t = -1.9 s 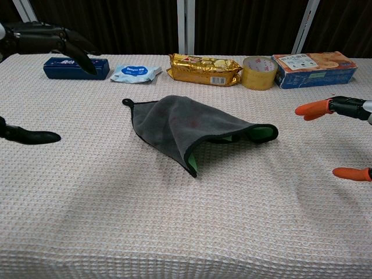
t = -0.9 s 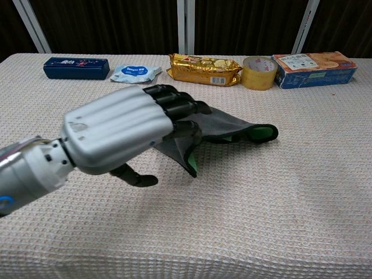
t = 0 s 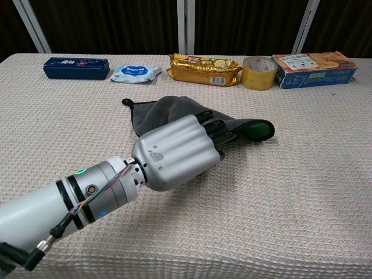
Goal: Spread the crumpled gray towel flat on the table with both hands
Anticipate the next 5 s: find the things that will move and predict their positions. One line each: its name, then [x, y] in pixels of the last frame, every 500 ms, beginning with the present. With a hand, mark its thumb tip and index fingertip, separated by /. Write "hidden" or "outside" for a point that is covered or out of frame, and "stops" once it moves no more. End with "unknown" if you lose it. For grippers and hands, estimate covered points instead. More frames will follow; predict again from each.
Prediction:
gray and green towel: [189, 128] [188, 126] [185, 117] [185, 110] [177, 118] [173, 121] [168, 119] [163, 114] [161, 109] [169, 88] [177, 54]
left robot hand: [203, 169]/[221, 159] [196, 163]/[201, 157] [170, 128]/[175, 121] [139, 103]/[145, 92] [129, 92]/[135, 81] [126, 88]/[132, 77] [124, 85]/[130, 75] [121, 81]/[127, 71] [116, 78]/[122, 67] [109, 59]/[116, 48] [105, 42]/[112, 30]
right robot hand: outside outside [371, 116]/[361, 64] [301, 141]/[276, 96] [243, 154]/[220, 101] [212, 187]/[185, 129] [192, 199]/[163, 140] [179, 180]/[154, 131] [185, 150]/[171, 128] [222, 75]/[216, 65] [253, 13]/[249, 0]

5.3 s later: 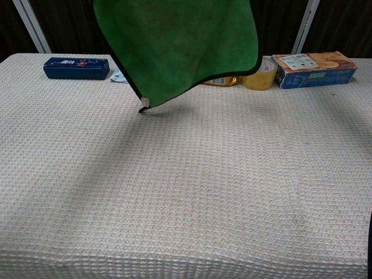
gray and green towel: [177, 32] [158, 34] [162, 114] [157, 133] [158, 143] [159, 147] [159, 147] [156, 155] [154, 162] stops
left robot hand: outside [73, 12]/[78, 0] [77, 113]/[85, 105] [65, 146]/[73, 141] [69, 177]/[79, 169] [62, 185]/[78, 174] [32, 193]/[69, 152] [6, 191]/[49, 133] [17, 182]/[52, 134] [45, 157]/[73, 126] [51, 140]/[76, 116]
right robot hand: outside outside [232, 99]/[226, 90] [223, 141]/[215, 133] [235, 159]/[227, 150] [245, 175]/[234, 162] [282, 164]/[238, 118] [308, 136]/[249, 73] [289, 122]/[247, 81] [246, 123]/[217, 108] [231, 128]/[207, 122]

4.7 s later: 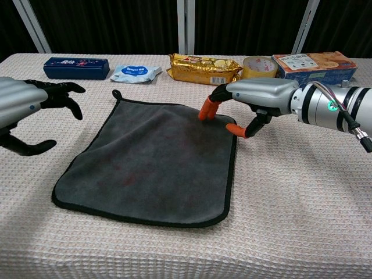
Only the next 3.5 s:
left robot hand: [56, 142]/[81, 119] [48, 138]/[72, 115] [96, 102]/[110, 85] [116, 110]/[124, 89] [120, 110]/[125, 98] [118, 108]/[123, 97] [116, 105]/[123, 95] [61, 84]/[69, 54]
right robot hand: [226, 126]/[201, 119] [235, 130]/[210, 123] [309, 56]/[272, 40] [371, 58]/[341, 27] [371, 61]/[347, 29] [371, 64]/[352, 30] [371, 65]/[356, 32] outside

